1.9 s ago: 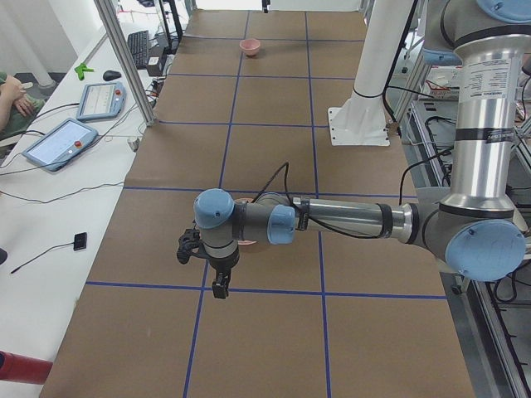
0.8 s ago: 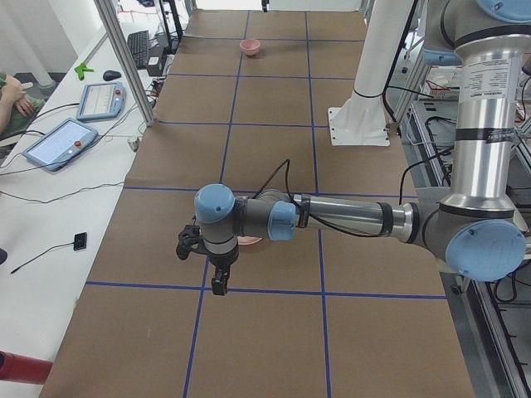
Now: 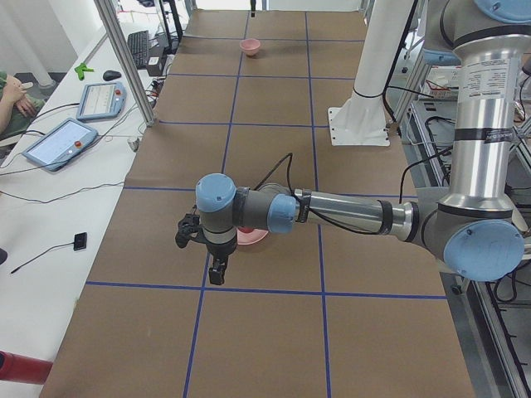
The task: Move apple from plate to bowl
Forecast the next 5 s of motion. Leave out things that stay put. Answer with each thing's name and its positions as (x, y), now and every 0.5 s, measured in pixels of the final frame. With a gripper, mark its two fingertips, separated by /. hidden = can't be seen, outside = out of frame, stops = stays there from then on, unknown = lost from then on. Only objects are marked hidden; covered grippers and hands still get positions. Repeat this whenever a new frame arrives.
small pink bowl: (250, 47) (250, 47) (250, 47) (250, 48) (250, 48) (245, 43) (236, 34) (233, 36) (233, 42) (234, 47) (236, 52)
robot's left gripper: (220, 281)/(229, 253) (217, 280)/(227, 253) (217, 280)/(227, 252) (216, 279)/(226, 252) (216, 278)/(226, 251) (212, 274)/(223, 247) (214, 252)/(220, 227) (225, 229)/(226, 207) (236, 222)/(236, 202) (240, 225)/(240, 205) (244, 230)/(244, 211)
robot's right gripper: (252, 19)/(251, 12) (248, 30)/(247, 24) (252, 40)/(251, 34) (253, 43)/(252, 37) (253, 44)/(252, 40) (248, 40)/(248, 40) (237, 29)/(237, 29) (233, 29)/(233, 28) (236, 42)/(236, 41) (238, 46)/(238, 46) (239, 48)/(239, 48)

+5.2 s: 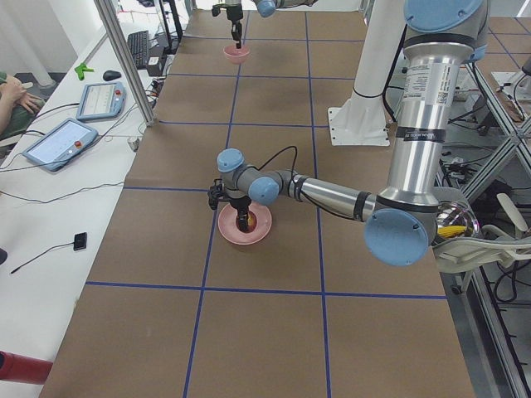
red-yellow apple: (246, 221) (243, 210) (240, 198) (235, 179) (230, 160) (229, 151) (234, 141) (236, 125) (237, 105) (238, 110) (238, 114)
small pink bowl: (236, 54) (241, 65) (246, 75) hidden hidden (241, 118) stops
robot's left gripper: (245, 231)/(246, 211) (248, 228)/(248, 211) (242, 207)/(242, 192) (231, 175)/(232, 161) (230, 163)/(230, 149) (230, 159)/(230, 145) (235, 149)/(234, 135) (242, 126)/(240, 114) (240, 112)/(237, 100) (239, 115)/(237, 105) (241, 120)/(239, 110)
robot's right gripper: (239, 49)/(239, 48) (241, 54)/(241, 53) (247, 70)/(247, 69) (240, 87)/(240, 86) (239, 102)/(239, 102) (241, 109)/(241, 109) (235, 110)/(236, 105) (223, 90)/(226, 82) (225, 77)/(227, 69) (226, 72)/(228, 65) (226, 71)/(228, 63)

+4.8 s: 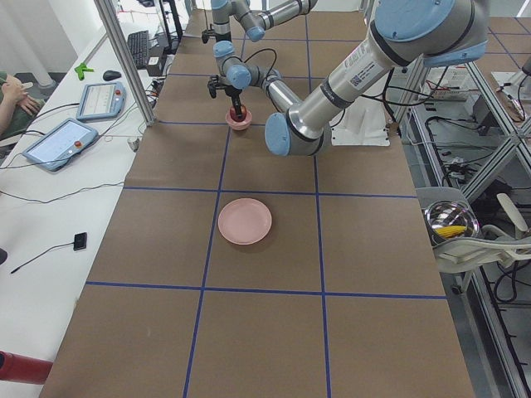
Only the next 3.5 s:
robot's left gripper: (240, 118)/(238, 108) (242, 122)/(240, 111) (236, 122)/(233, 108) (218, 148)/(220, 132) (194, 204)/(202, 184) (193, 261)/(202, 235) (213, 298)/(221, 268) (217, 308)/(224, 278)
robot's right gripper: (226, 71)/(228, 64) (225, 69)/(227, 62) (223, 61)/(226, 54) (224, 40)/(226, 33) (234, 22)/(234, 14) (244, 19)/(244, 11) (250, 13)/(251, 6) (254, 8)/(256, 0)

